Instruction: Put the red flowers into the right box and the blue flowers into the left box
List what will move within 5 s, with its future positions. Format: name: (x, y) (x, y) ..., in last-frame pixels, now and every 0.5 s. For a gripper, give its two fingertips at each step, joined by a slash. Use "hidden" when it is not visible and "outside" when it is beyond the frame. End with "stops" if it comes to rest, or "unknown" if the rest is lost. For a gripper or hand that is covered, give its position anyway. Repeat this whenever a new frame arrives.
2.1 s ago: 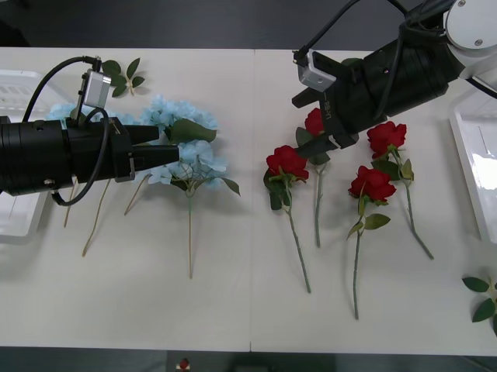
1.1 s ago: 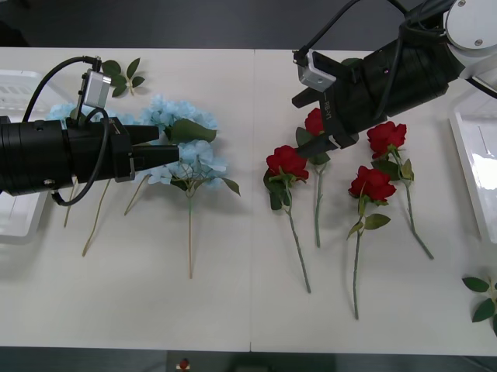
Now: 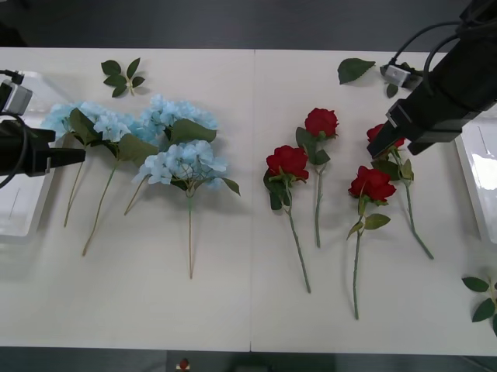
blue hydrangea: (73, 152) (73, 152) (73, 152) (73, 152) (75, 152) (83, 144) (36, 101) (3, 87) (5, 107) (7, 126) (8, 133)
robot's left gripper: (80, 154)/(54, 137) (62, 160)/(31, 143) (91, 157)/(60, 140) (100, 170)/(74, 154) (95, 172)/(81, 164) (95, 163)/(95, 163) (33, 128)/(33, 128) outside outside outside (0, 146)/outside
robot's right gripper: (374, 152)/(411, 151) (420, 164)/(457, 147) (415, 183)/(451, 168) (392, 187)/(422, 173) (403, 184)/(413, 180) (404, 183)/(404, 183) (472, 124)/(472, 124) outside outside (460, 150)/outside (378, 180)/(426, 178)

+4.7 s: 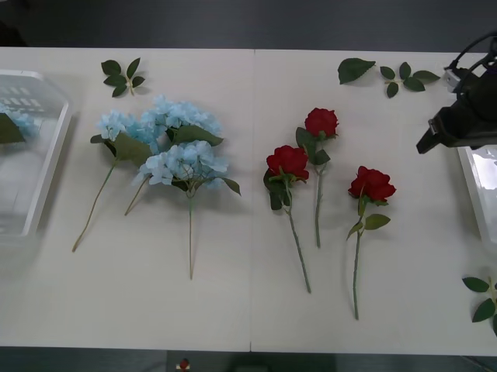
blue hydrangea: (116, 167) (116, 167) (116, 167) (116, 167) (113, 162) (84, 128) (2, 66) hidden hidden (2, 130) hidden
red rose: (367, 228) (367, 228) (367, 228) (367, 228) (367, 226) (392, 196) (493, 105) hidden (494, 151) (488, 150) (488, 150)
robot's left gripper: outside (26, 139)/(2, 129) (85, 167)/(55, 151) (119, 184)/(89, 165) (116, 172)/(104, 165) (87, 134)/(87, 134) outside outside outside outside (33, 136)/(1, 123)
robot's right gripper: (420, 150)/(467, 147) (379, 206)/(430, 207) (349, 233)/(395, 232) (336, 240)/(379, 238) (346, 237)/(355, 237) (368, 212)/(368, 212) outside outside outside (455, 140)/outside (372, 142)/(413, 142)

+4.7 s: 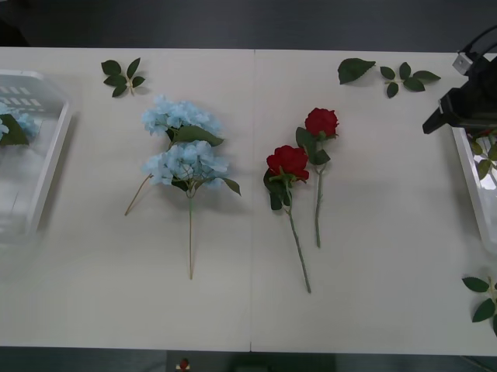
blue hydrangea: (175, 143) (175, 143) (175, 143) (191, 157) (192, 157) (193, 158) (193, 158) (193, 158) (175, 145) (147, 125) (118, 105)
blue hydrangea: (189, 195) (189, 195) (189, 195) (199, 205) (200, 208) (201, 209) (202, 210) (205, 210) stops
red rose: (318, 165) (318, 165) (318, 165) (318, 165) (325, 165) (332, 164) (369, 143) hidden hidden hidden hidden
robot's left gripper: outside (85, 146)/(52, 133) (145, 147)/(112, 132) (184, 156)/(154, 137) (177, 150)/(147, 131) (171, 149)/(140, 129) (168, 177)/(138, 156) (179, 175)/(149, 156) (181, 157)/(163, 146) (165, 152)/(165, 152) (112, 117)/(112, 116)
robot's right gripper: (427, 129)/(467, 132) (340, 153)/(380, 153) (306, 162)/(342, 163) (314, 164)/(350, 166) (326, 166)/(342, 166) (337, 166)/(338, 166) (350, 154)/(351, 154) outside outside outside (495, 130)/outside

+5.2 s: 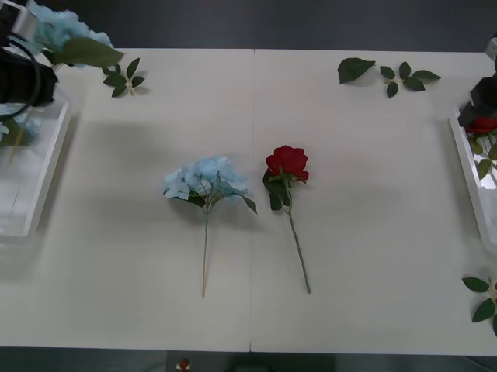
blue hydrangea: (58, 68) (2, 25) hidden hidden hidden hidden hidden hidden hidden hidden hidden
blue hydrangea: (207, 211) (207, 211) (207, 211) (207, 211) (207, 211) (207, 211) (207, 211) (207, 211) (207, 211) (201, 206) (184, 193)
red rose: (288, 205) (288, 205) (288, 205) (288, 205) (289, 204) (311, 190) (393, 138) (495, 89) hidden hidden hidden
robot's left gripper: (53, 80)/(52, 80) outside outside outside outside outside (109, 168)/(70, 158) (176, 209)/(138, 195) (214, 223)/(176, 207) (225, 223)/(187, 208) (203, 220)/(193, 216)
robot's right gripper: (466, 122)/outside (369, 141)/(418, 133) (290, 190)/(331, 179) (271, 202)/(310, 190) (286, 213)/(310, 205) (298, 206)/(298, 206) (408, 143)/(408, 142) outside outside outside outside

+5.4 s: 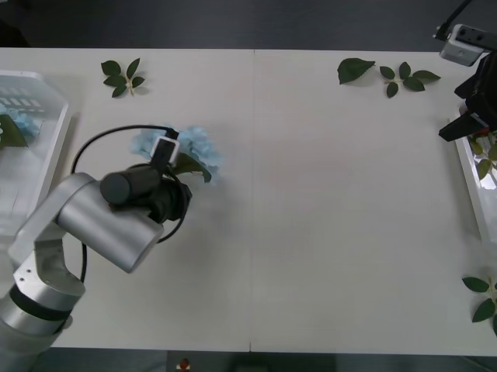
blue hydrangea: (171, 183) (23, 89) hidden hidden (2, 109) (24, 127) (28, 130) stops
robot's left gripper: (173, 191)/(172, 191) (23, 106)/(23, 106) outside outside outside (14, 118)/outside (41, 93)/outside (163, 177)/(133, 161) (206, 179)/(177, 153) (215, 174)/(185, 151) (216, 176)/(184, 150)
robot's right gripper: (447, 132)/(461, 96) (375, 169)/(365, 124) (322, 157)/(317, 112) (316, 166)/(312, 123) (309, 181)/(305, 139) stops

